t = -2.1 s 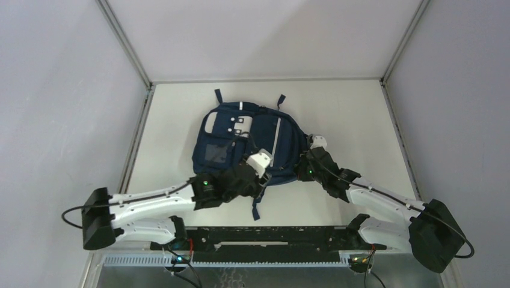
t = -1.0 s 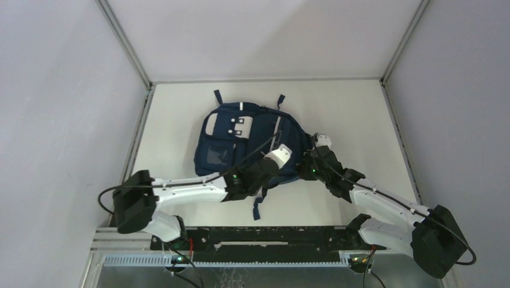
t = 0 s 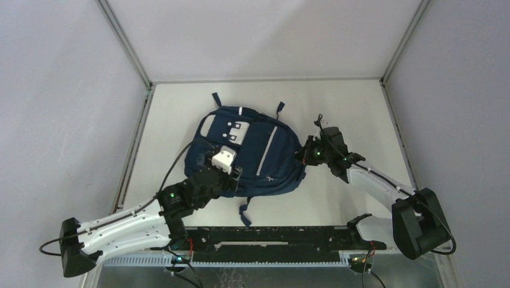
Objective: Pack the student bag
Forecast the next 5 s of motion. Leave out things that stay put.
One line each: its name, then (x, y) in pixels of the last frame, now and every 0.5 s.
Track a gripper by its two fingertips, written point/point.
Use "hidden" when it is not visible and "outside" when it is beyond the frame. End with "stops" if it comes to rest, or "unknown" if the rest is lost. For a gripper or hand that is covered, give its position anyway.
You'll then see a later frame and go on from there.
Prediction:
navy blue backpack: (244, 152) (246, 152) (248, 152) (248, 152) (248, 152) (248, 152) (249, 153) (247, 155) (243, 160) (237, 166) (237, 167)
robot's left gripper: (224, 161)/(241, 170) (261, 155)/(277, 165) (285, 157)/(301, 165) (290, 161)/(297, 164) (296, 162)/(303, 166) (294, 162)/(301, 166) (294, 163)/(294, 163) (285, 172)/(285, 172) (272, 187)/(272, 187) (257, 196)/(257, 196) (256, 196)/(256, 196)
robot's right gripper: (296, 156)/(296, 156) (300, 157)/(300, 157) (302, 158)/(302, 158) (302, 158)/(302, 158) (302, 158)/(302, 158) (303, 158)/(303, 158) (304, 157)/(304, 157) (301, 160)/(301, 160) (291, 165)/(291, 165) (311, 145)/(311, 145) (289, 159)/(294, 158)

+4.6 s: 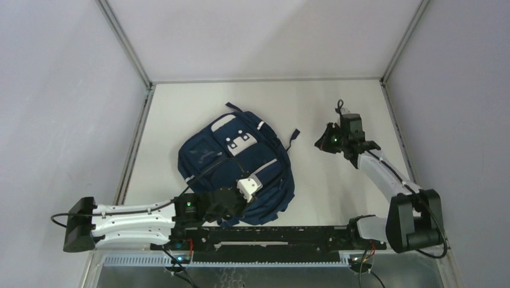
robot's left gripper: (257, 197)/(257, 197) (256, 195)/(256, 195) (256, 194)/(256, 194) (256, 195)/(256, 195) (255, 192)/(255, 192) (255, 194)/(255, 194) (260, 196)/(260, 196) (258, 194)/(258, 194) (253, 188)/(266, 204) (275, 175)/(286, 184) (274, 169)/(285, 175)
robot's right gripper: (316, 144)/(316, 144) (282, 169)/(289, 167) (275, 187)/(285, 183) (283, 185)/(283, 185) (285, 174)/(285, 174) (283, 178)/(283, 178) (279, 190)/(279, 190) (295, 172)/(295, 172) (292, 167)/(292, 167) stops

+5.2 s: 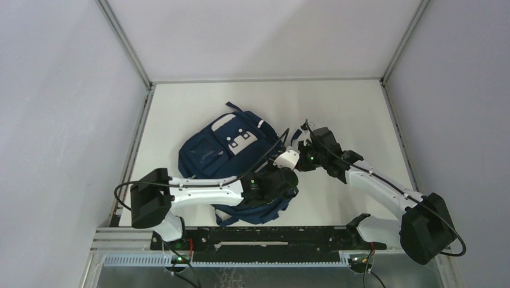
navy blue backpack: (237, 167) (237, 168) (234, 172) (230, 177) (230, 178) (233, 177) (238, 168) (238, 168) (239, 168) (240, 166) (242, 165)
robot's left gripper: (275, 168)/(281, 172) (280, 172)/(280, 172) (269, 186)/(269, 186) (257, 193)/(257, 193) (256, 196)/(256, 196) (264, 191)/(264, 191) (276, 145)/(287, 150) (218, 169)/(229, 167) (217, 182)/(230, 177) (228, 187)/(239, 182) (238, 197)/(250, 192)
robot's right gripper: (293, 164)/(293, 164) (294, 164)/(294, 164) (287, 169)/(287, 169) (279, 169)/(279, 169) (275, 162)/(275, 162) (279, 145)/(285, 145) (321, 134)/(336, 138) (256, 186)/(267, 180) (259, 191)/(273, 186) (257, 195)/(271, 189) (255, 202)/(260, 198)

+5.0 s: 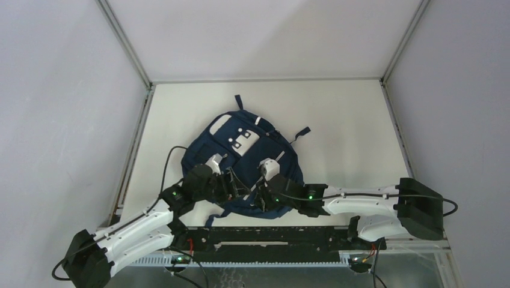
robot's left gripper: (238, 197)/(250, 192) (243, 199)/(248, 197) (243, 194)/(244, 194) (244, 193)/(244, 193) (243, 193)/(243, 193) (243, 193)/(243, 193) (243, 193)/(243, 193) (243, 192)/(244, 192) (234, 190)/(234, 190) (235, 183)/(236, 183) (205, 149)/(227, 149)
robot's right gripper: (254, 202)/(260, 198) (259, 204)/(266, 200) (262, 204)/(269, 199) (255, 206)/(264, 197) (256, 203)/(262, 198) (258, 201)/(258, 201) (252, 208)/(255, 204) (256, 202)/(256, 202) (278, 180)/(278, 180) (288, 166)/(288, 166) (278, 180)/(278, 180)

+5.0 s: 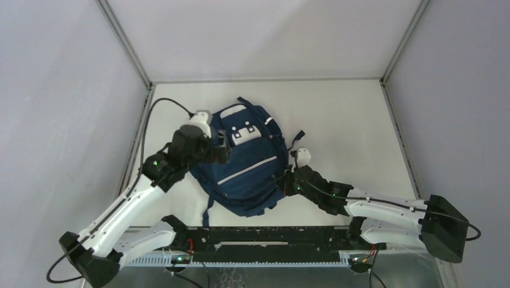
navy blue backpack: (238, 159) (240, 158) (241, 158) (241, 158) (241, 159) (237, 168) (233, 172) (230, 173) (226, 174) stops
robot's left gripper: (208, 148)/(231, 150) (249, 157)/(265, 172) (255, 160)/(271, 174) (258, 163)/(273, 177) (267, 171)/(267, 171) (255, 185)/(255, 185) (245, 187)/(245, 187) (247, 188)/(247, 188) (245, 190)/(245, 190) (242, 192)/(242, 192) (243, 174)/(255, 190)
robot's right gripper: (278, 180)/(278, 180) (288, 169)/(288, 169) (289, 169)/(289, 169) (289, 169)/(289, 169) (290, 168)/(290, 168) (288, 163)/(288, 163) (278, 160)/(278, 160) (278, 160)/(278, 160) (277, 162)/(277, 162) (266, 161)/(266, 161) (273, 157)/(273, 157)

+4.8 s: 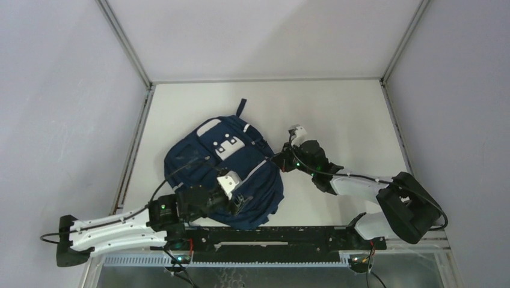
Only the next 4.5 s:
navy blue backpack: (225, 171) (225, 171) (225, 171) (225, 171) (225, 172) (227, 177) (229, 182) stops
robot's left gripper: (242, 181)/(252, 195) (244, 164)/(261, 178) (255, 166)/(271, 176) (261, 168)/(271, 173) (266, 173)/(266, 173) (267, 195)/(267, 195) (259, 197)/(259, 197) (252, 197)/(252, 197) (251, 196)/(251, 196) (236, 182)/(254, 193)
robot's right gripper: (273, 157)/(273, 157) (274, 157)/(274, 157) (275, 157)/(275, 157) (276, 157)/(276, 157) (277, 161)/(277, 161) (281, 173)/(281, 173) (275, 174)/(275, 174) (269, 191)/(275, 186) (273, 191)/(283, 184) (284, 172)/(296, 170)

